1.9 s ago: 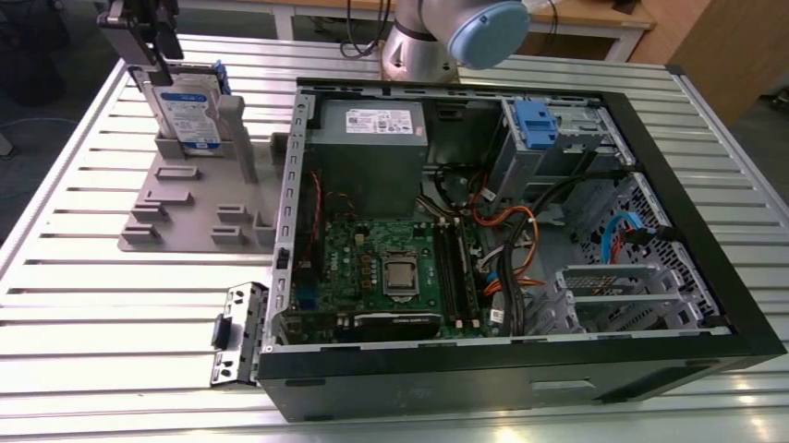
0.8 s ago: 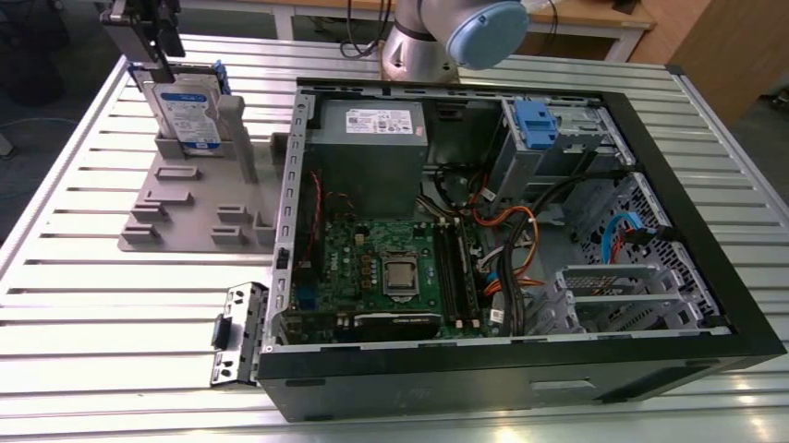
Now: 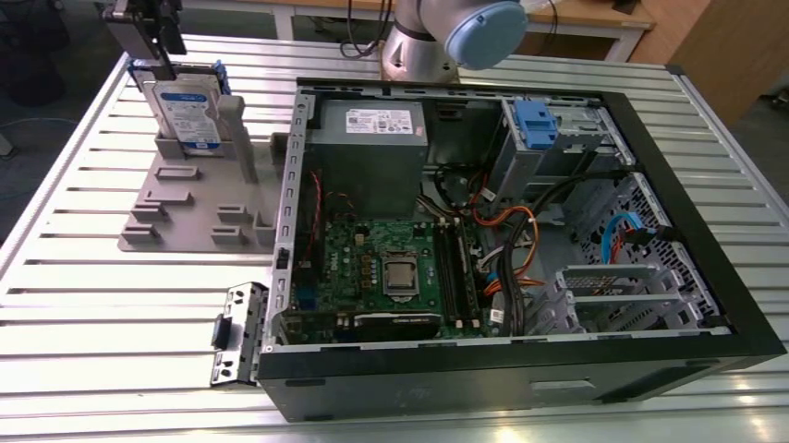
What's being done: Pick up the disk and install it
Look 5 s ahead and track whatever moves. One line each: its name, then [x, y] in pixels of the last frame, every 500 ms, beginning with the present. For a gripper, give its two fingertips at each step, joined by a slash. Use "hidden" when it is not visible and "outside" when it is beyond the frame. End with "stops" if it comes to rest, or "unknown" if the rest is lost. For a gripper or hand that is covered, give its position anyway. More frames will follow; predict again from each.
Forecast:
gripper: [177, 51]/[167, 75] [181, 45]/[171, 68] [179, 44]/[169, 67] [178, 47]/[169, 69] [177, 53]/[169, 76] [176, 60]/[168, 84] [176, 67]/[168, 91] [176, 74]/[169, 97] [179, 79]/[171, 103] stops

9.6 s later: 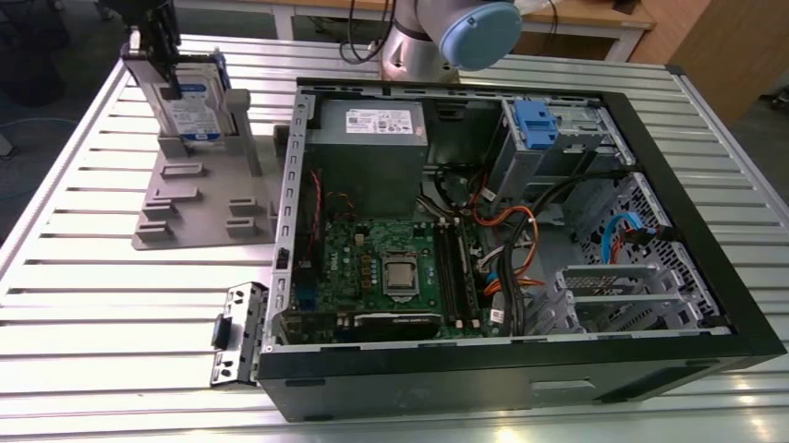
hard disk in blue caddy: [189, 98] [188, 96] [187, 94] [186, 92] [185, 90] [184, 88] [183, 85] [182, 84] [182, 81] stops
gripper: [177, 82]/[173, 95] [176, 80]/[172, 93] [175, 77]/[171, 90] [174, 75]/[170, 88] [173, 72]/[169, 85] [172, 69]/[167, 82] [171, 67]/[166, 80] [170, 65]/[166, 78] [169, 63]/[165, 75] stops

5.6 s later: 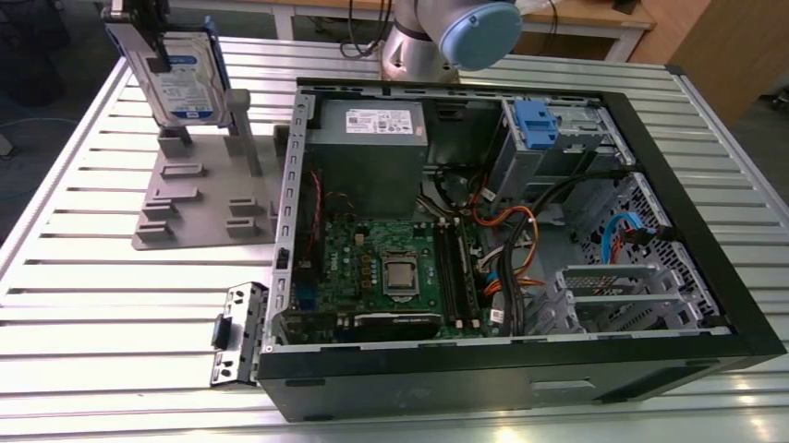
hard disk in blue caddy: [179, 75] [179, 73] [177, 70] [176, 68] [176, 65] [175, 63] [174, 60] [173, 58] [173, 55] stops
gripper: [166, 55]/[161, 67] [165, 52]/[160, 64] [163, 48]/[158, 61] [162, 45]/[157, 57] [161, 42]/[156, 54] [160, 39]/[154, 51] [158, 35]/[153, 48] [157, 32]/[152, 45] [156, 30]/[151, 42] stops

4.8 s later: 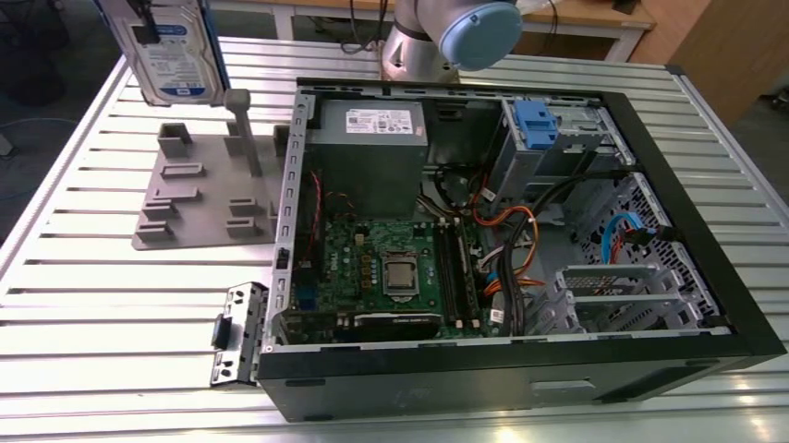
hard disk in blue caddy: [171, 52] [171, 49] [170, 46] [170, 44] [169, 41] [168, 39] [167, 36] [166, 33] [165, 31] [164, 27] [163, 24]
gripper: [154, 26]/[149, 38] [153, 23]/[148, 35] [152, 20]/[146, 32] [151, 17]/[145, 29] [149, 13]/[144, 26] [148, 10]/[142, 22] [147, 7]/[141, 19] [145, 3]/[139, 15] outside/[138, 12] outside/[136, 7] outside/[134, 3]

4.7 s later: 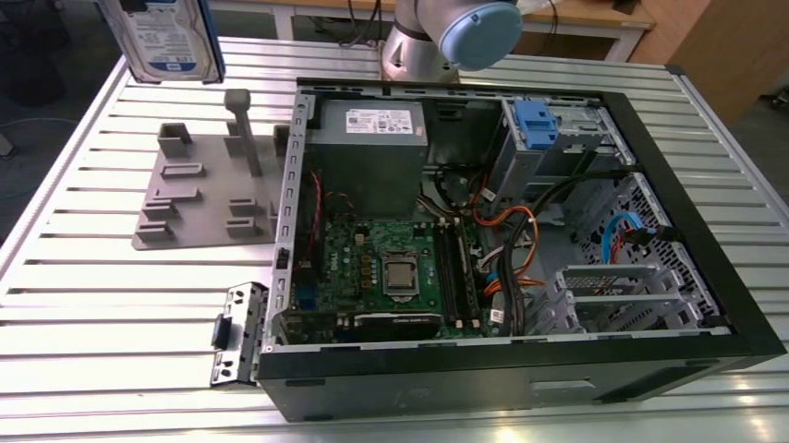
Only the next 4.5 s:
hard disk in blue caddy: [164, 26] [163, 23] [162, 20] [161, 16] [160, 13] [159, 11] [158, 9] [156, 7] stops
gripper: outside/[135, 6] outside/[134, 2] outside outside outside outside outside outside outside outside

